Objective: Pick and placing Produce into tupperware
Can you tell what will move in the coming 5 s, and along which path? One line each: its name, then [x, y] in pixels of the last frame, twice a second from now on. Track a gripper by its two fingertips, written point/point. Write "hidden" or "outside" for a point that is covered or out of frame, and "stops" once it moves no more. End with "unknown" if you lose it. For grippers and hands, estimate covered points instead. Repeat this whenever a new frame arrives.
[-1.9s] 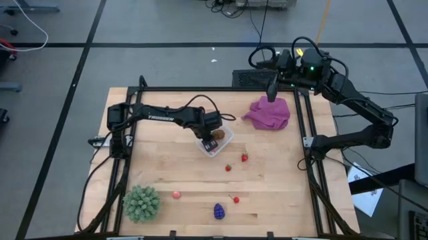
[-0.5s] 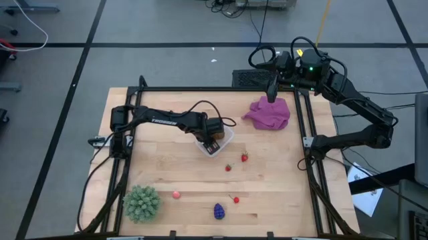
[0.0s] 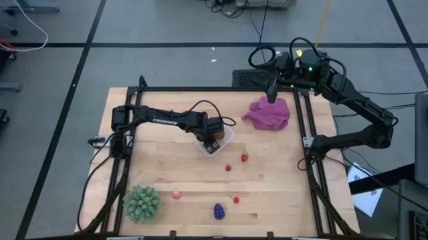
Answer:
robot's left gripper: [207, 137]/[210, 142] [208, 137]/[212, 143] [203, 136]/[208, 143] [191, 158]/[195, 166] [177, 185]/[182, 192] [172, 191]/[178, 198] [174, 191]/[179, 198] [173, 193]/[177, 198] [175, 191]/[178, 195] [178, 179]/[181, 183] [190, 147]/[193, 152]

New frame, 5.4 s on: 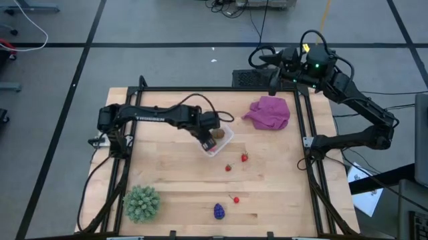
robot's left gripper: [205, 133]/[207, 137] [215, 135]/[217, 140] [215, 139]/[217, 143] [215, 141]/[218, 145] [216, 138]/[219, 145] [206, 130]/[209, 137] [208, 161]/[211, 170] [189, 146]/[192, 155] [172, 136]/[177, 143] stops
robot's right gripper: [253, 70]/[260, 58] [254, 67]/[261, 55] [254, 69]/[261, 57] [254, 69]/[261, 57] [254, 69]/[261, 57] [254, 74]/[261, 62] [253, 97]/[256, 84] [249, 142]/[250, 129] [248, 152]/[250, 140] [247, 157]/[248, 145] [246, 156]/[248, 144]

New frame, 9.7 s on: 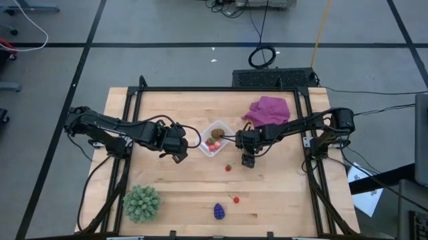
robot's left gripper: [176, 137]/[181, 144] [176, 137]/[181, 144] [176, 137]/[181, 144] [176, 136]/[181, 144] [169, 128]/[174, 135] [169, 122]/[174, 129] [169, 122]/[175, 130] [170, 122]/[175, 130] [170, 122]/[176, 130] [181, 137]/[185, 145] [214, 173]/[215, 182]
robot's right gripper: [245, 160]/[248, 151] [246, 159]/[248, 152] [246, 158]/[247, 153] [240, 156]/[241, 151] [223, 146]/[224, 140] [220, 137]/[221, 131] [220, 139]/[221, 134] [221, 140]/[221, 133] [218, 138]/[218, 130] [231, 139]/[231, 129] [239, 127]/[240, 117]

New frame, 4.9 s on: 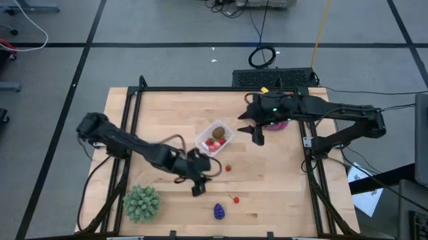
robot's left gripper: [210, 170]/[212, 179] [224, 171]/[225, 180] [225, 161]/[227, 170] [227, 165]/[229, 173] [228, 162]/[229, 171] [227, 165]/[229, 173] [227, 165]/[228, 174] [227, 166]/[228, 173] [228, 166]/[229, 171] [225, 152]/[226, 157] [215, 138]/[216, 143]
robot's right gripper: [238, 129]/[239, 119] [246, 121]/[246, 110] [254, 108]/[256, 96] [255, 106]/[257, 95] [255, 107]/[257, 95] stops

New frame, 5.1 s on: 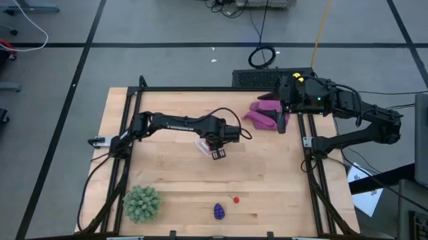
robot's left gripper: [214, 138]/[215, 143] [215, 138]/[217, 143] [217, 139]/[218, 144] [215, 134]/[218, 143] [212, 152]/[215, 163] [218, 196]/[220, 208] [217, 203]/[214, 215] [220, 200]/[215, 211] [221, 197]/[215, 207] [226, 191]/[222, 202] [223, 197]/[217, 207]

